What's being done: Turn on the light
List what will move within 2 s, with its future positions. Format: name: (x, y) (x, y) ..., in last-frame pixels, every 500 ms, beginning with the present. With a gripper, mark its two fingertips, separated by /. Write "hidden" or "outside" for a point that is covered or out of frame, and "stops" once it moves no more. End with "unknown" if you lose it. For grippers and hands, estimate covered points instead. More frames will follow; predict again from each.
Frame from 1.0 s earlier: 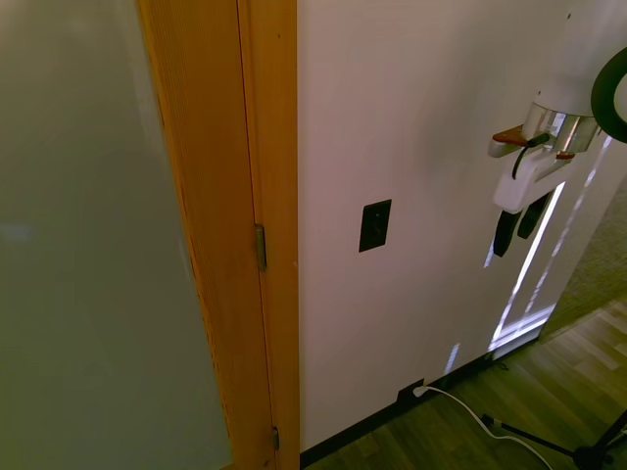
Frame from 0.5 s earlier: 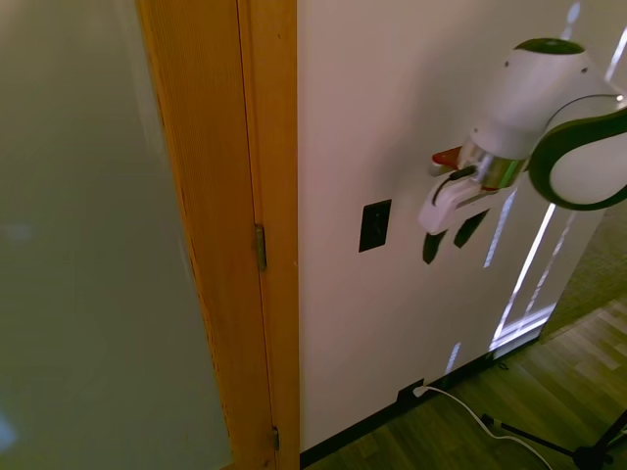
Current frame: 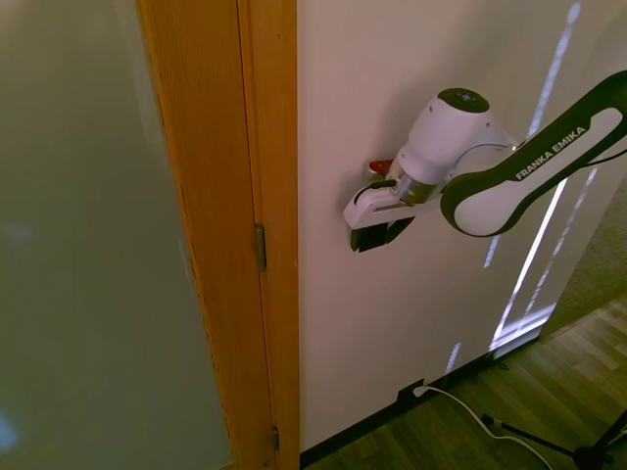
robot gripper: (354, 251)/(386, 243) (362, 243)/(390, 235) (370, 240)/(383, 236) (378, 229)/(381, 228) (386, 210)/(390, 211)

